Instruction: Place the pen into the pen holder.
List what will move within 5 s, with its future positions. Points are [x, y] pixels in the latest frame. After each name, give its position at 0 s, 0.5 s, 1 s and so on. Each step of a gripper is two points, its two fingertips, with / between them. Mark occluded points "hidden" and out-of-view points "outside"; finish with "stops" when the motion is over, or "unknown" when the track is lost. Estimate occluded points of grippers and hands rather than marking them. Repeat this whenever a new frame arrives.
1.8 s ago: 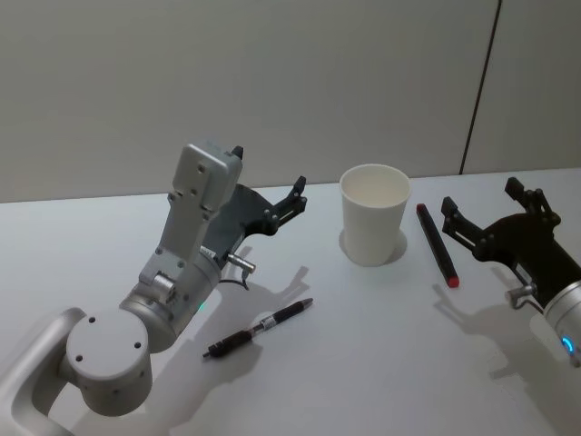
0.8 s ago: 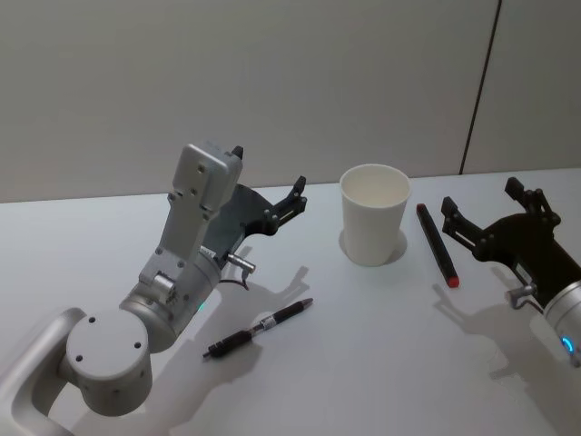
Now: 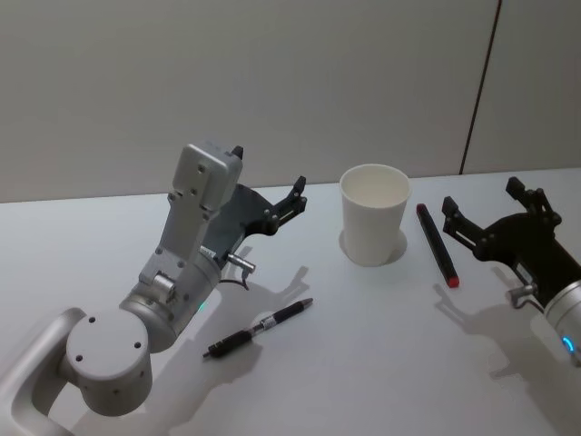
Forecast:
robot's right gripper: [447, 201]/[509, 182] [461, 201]/[525, 181] [483, 204]/[549, 188] [482, 197]/[546, 184] [468, 195]/[531, 181] [456, 206]/[517, 193] [441, 213]/[500, 204] [431, 227]/[488, 218] [422, 232]/[478, 222] [413, 236]/[468, 225] [410, 241]/[465, 232]

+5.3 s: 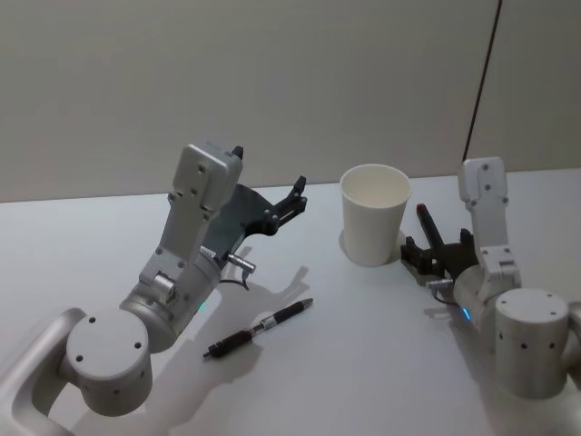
black marker with red ends: [438, 246] [438, 246] [438, 246] [438, 246] [440, 244] [438, 224] [443, 183] [446, 133] [427, 97] [398, 80] [373, 92]
robot's right gripper: [410, 241]/[461, 233] [416, 241]/[453, 235] [420, 240]/[450, 235] [429, 239]/[447, 236] [433, 237]/[444, 236] [431, 219]/[442, 217] [436, 181]/[448, 178] [442, 137]/[455, 134] [426, 94]/[439, 89] [393, 89]/[405, 82] [370, 99]/[381, 92]

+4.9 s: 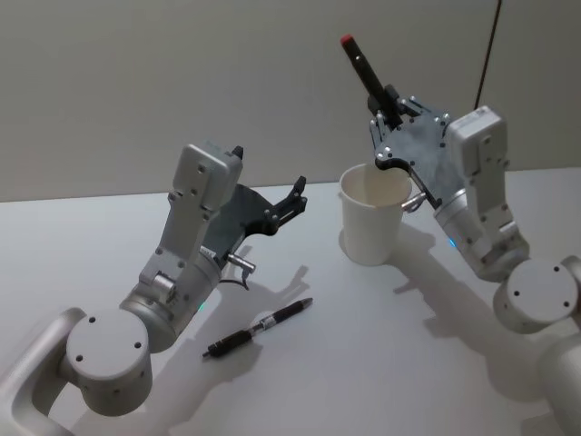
black marker with red ends: [376, 90] [361, 101] [355, 125] [359, 184] [363, 195] [354, 192] stops
robot's right gripper: [373, 97]/[385, 90] [358, 107]/[369, 100] [349, 119]/[360, 112] [338, 128]/[363, 110] [326, 138]/[374, 104] [347, 131]/[403, 97] [373, 131]/[431, 101] [403, 146]/[464, 120] [432, 169]/[493, 147] [446, 197]/[507, 177] [447, 202]/[509, 182]

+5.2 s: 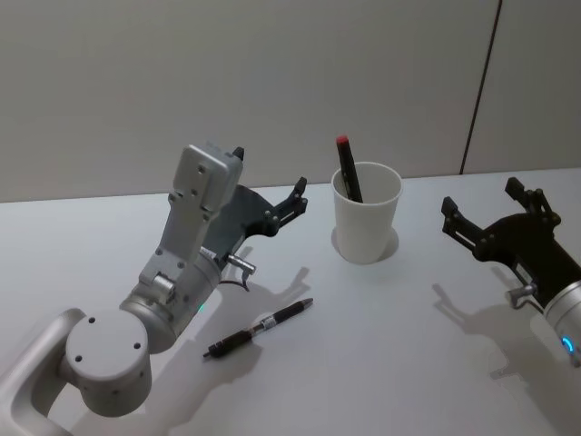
robot's left gripper: [242, 154]/[300, 184] [239, 167]/[296, 198] [227, 192]/[282, 225] [221, 223]/[272, 261] [228, 252]/[273, 295] [231, 275]/[273, 317] [228, 291]/[269, 332] [226, 305]/[265, 346] [230, 311]/[269, 353] stops

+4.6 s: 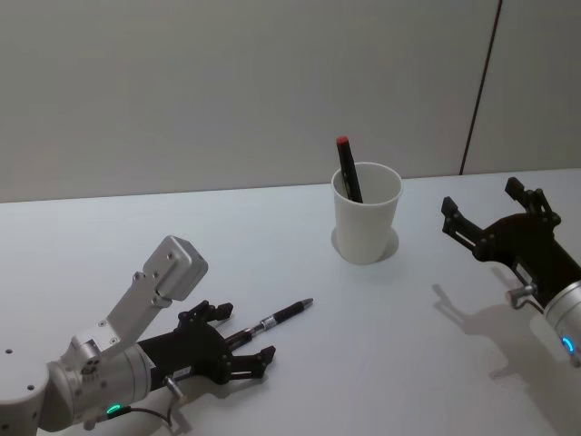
black ballpoint pen with silver tip: [258, 328] [258, 328] [258, 328] [258, 329] [258, 330] [257, 324] [251, 271] [272, 222] [297, 181] [344, 175] [381, 180]
robot's left gripper: [230, 313]/[269, 355] [231, 315]/[270, 356] [236, 319]/[270, 355] [244, 328]/[260, 346] [246, 334]/[252, 341] [247, 328]/[253, 335] [243, 278]/[250, 284] [246, 214]/[255, 220] [285, 189]/[293, 196] [330, 180]/[338, 188] [367, 187]/[375, 196]

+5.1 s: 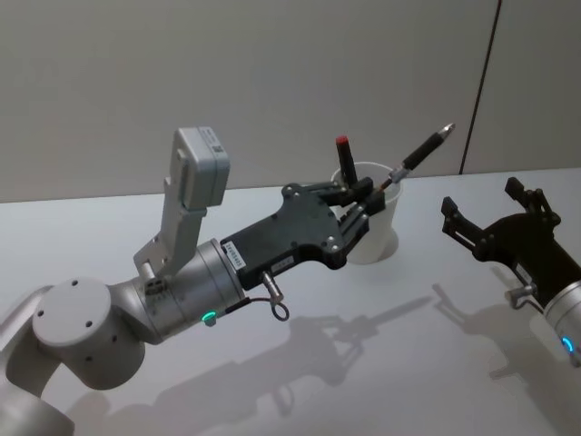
black ballpoint pen with silver tip: [389, 182] [399, 187] [407, 191] stops
robot's left gripper: [373, 190]/[380, 199] [385, 196]/[392, 205] [388, 198]/[396, 207] stops
robot's right gripper: [446, 202]/[508, 182] [445, 203]/[506, 183] [450, 212]/[506, 193] [458, 225]/[500, 209] [477, 206]/[501, 200] [488, 166]/[498, 174] [467, 148]/[477, 161] [454, 142]/[467, 156] [436, 144]/[453, 157] [423, 150]/[442, 161] [426, 148]/[447, 162]

